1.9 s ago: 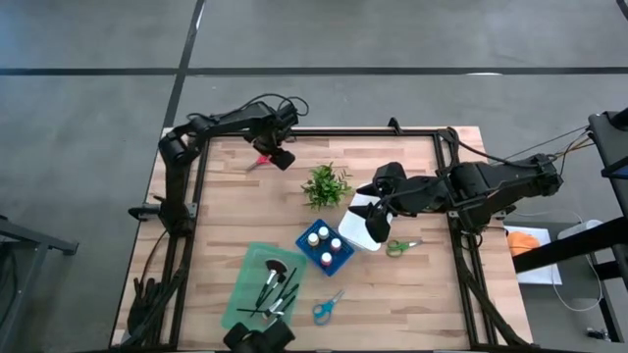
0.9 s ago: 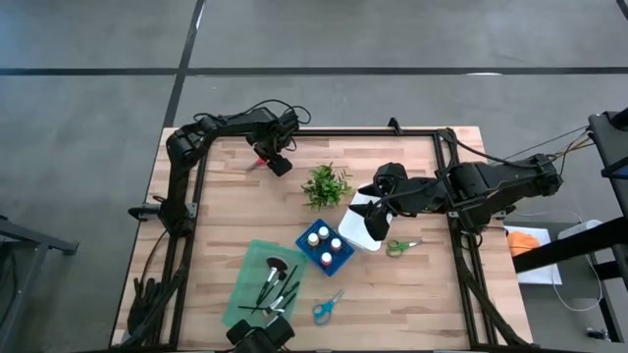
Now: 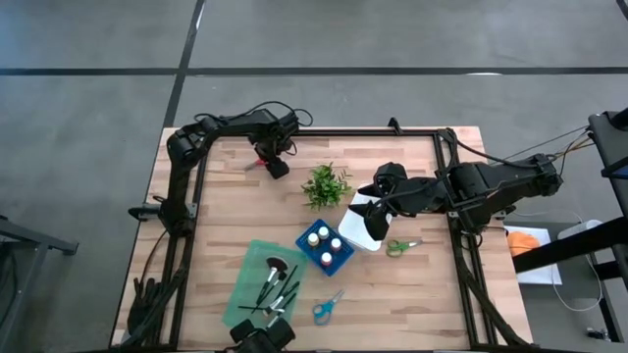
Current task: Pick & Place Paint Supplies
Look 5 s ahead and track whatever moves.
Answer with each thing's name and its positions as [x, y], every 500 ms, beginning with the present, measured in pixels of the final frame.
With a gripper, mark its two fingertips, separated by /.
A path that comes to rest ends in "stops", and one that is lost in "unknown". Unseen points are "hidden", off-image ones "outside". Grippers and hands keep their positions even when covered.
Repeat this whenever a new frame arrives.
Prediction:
red-handled scissors: [260, 161] [259, 162] [256, 167] [262, 169] [274, 180] hidden hidden hidden hidden hidden hidden
robot's left gripper: [266, 162]/[271, 169] [266, 164]/[269, 169] [265, 167]/[265, 168] [268, 167]/[268, 167] [276, 175]/[276, 175] [281, 192]/[282, 198] [281, 193]/[279, 200] [292, 188]/[291, 195] [289, 187]/[288, 194] [285, 187]/[284, 194] [283, 191]/[283, 193]
robot's right gripper: [350, 206]/[358, 192] [349, 205]/[358, 191] [349, 206]/[358, 192] [348, 206]/[357, 191] [350, 213]/[358, 197] [351, 218]/[358, 202] [353, 227]/[360, 211] [355, 226]/[362, 209] [368, 213]/[374, 196] stops

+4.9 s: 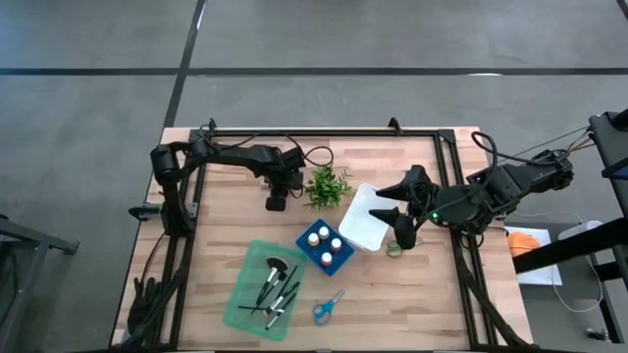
red-handled scissors: hidden hidden [286, 197] [341, 204] [364, 214] [368, 217] stops
robot's left gripper: [283, 192]/[283, 195] [276, 188]/[276, 188] [290, 207]/[290, 207] [347, 215]/[347, 215] [371, 220]/[371, 220] [374, 215]/[375, 221] [344, 220]/[342, 229] [314, 216]/[313, 226] [310, 217]/[310, 227] stops
robot's right gripper: [370, 211]/[376, 194] [370, 211]/[376, 194] [378, 209]/[385, 193] [384, 204]/[391, 189] [385, 209]/[392, 194] [385, 209]/[391, 194] [404, 242]/[409, 225] [406, 281]/[405, 264] [399, 272]/[401, 256] stops

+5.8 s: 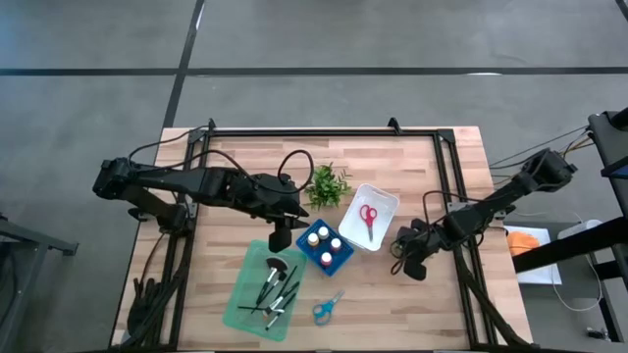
green-handled scissors: [402, 247] hidden [378, 227] hidden hidden hidden hidden [366, 234] stops
robot's left gripper: [308, 216]/[309, 225] [308, 216]/[309, 225] [308, 216]/[309, 225] [308, 216]/[309, 226] [308, 216]/[309, 226] [308, 218]/[309, 228] [308, 219]/[309, 229] [305, 242]/[303, 252] [307, 261]/[304, 274] [312, 319]/[311, 331] [335, 337]/[338, 348]
robot's right gripper: [403, 258]/[403, 258] [395, 265]/[395, 265] [372, 238]/[372, 237] [366, 228]/[366, 228] [364, 232]/[364, 232] [359, 235]/[359, 235] [355, 229]/[355, 220] [360, 215]/[361, 204] [367, 218]/[368, 207] [369, 226]/[369, 214] [377, 229]/[374, 216]

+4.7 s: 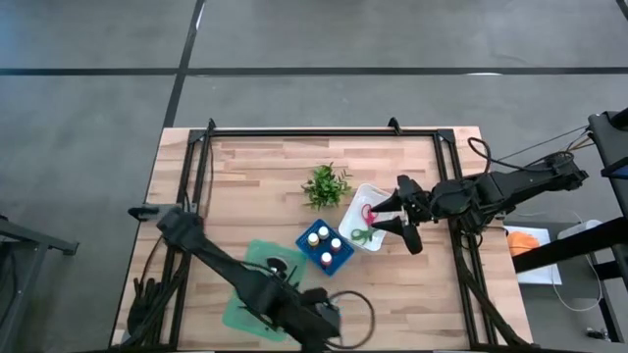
robot's left gripper: [328, 337]/[327, 350] [334, 335]/[337, 344] [333, 321]/[336, 327] [331, 317]/[335, 323] [328, 319]/[332, 325] [326, 315]/[329, 318] [342, 324]/[342, 324] [357, 324]/[357, 324] [352, 320]/[352, 327] [346, 324]/[344, 332] [347, 318]/[344, 326]
robot's right gripper: [372, 226]/[371, 212] [381, 232]/[378, 218] [384, 238]/[380, 224] [384, 240]/[380, 225] [384, 240]/[380, 225] [384, 240]/[380, 225] [383, 240]/[379, 225] [390, 245]/[385, 230] [398, 262]/[391, 247] [398, 261]/[391, 247] [395, 257]/[389, 242]

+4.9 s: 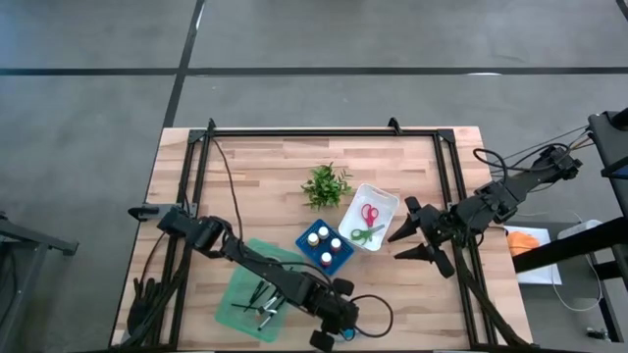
robot's left gripper: [348, 320]/[345, 328] [347, 318]/[344, 326] [344, 318]/[341, 325] [342, 316]/[341, 317] [351, 319]/[351, 319] [359, 315]/[359, 315] [344, 309]/[343, 314] [277, 265]/[276, 270] [254, 252]/[253, 257] [256, 256]/[256, 261] [257, 259]/[257, 264]
robot's right gripper: [395, 258]/[389, 243] [394, 256]/[388, 241] [393, 254]/[388, 239] [392, 252]/[387, 237] [392, 252]/[387, 237] [392, 252]/[387, 237] [391, 270]/[385, 255] [379, 319]/[372, 306] outside/[356, 340] outside/[351, 341] [351, 348]/[347, 333]

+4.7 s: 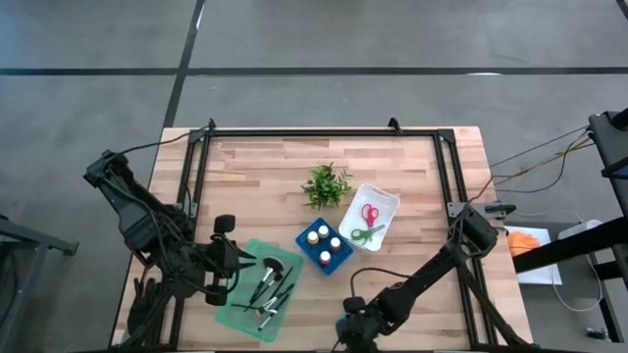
robot's left gripper: [257, 258]/[256, 263] [257, 259]/[257, 264] [257, 259]/[257, 264] [257, 259]/[257, 264] [257, 259]/[257, 264] [258, 256]/[257, 262] [259, 254]/[259, 259] [260, 247]/[261, 252] [261, 244]/[261, 249] [261, 243]/[261, 248] [270, 279]/[270, 280]
robot's right gripper: outside/[350, 339] [352, 347]/[349, 332] [353, 346]/[349, 331] [355, 343]/[352, 330] [357, 328]/[357, 328] [355, 325]/[355, 325] [365, 291]/[365, 291] [359, 216]/[359, 216] [366, 210]/[366, 210] [363, 205]/[365, 204] [349, 212]/[357, 206]

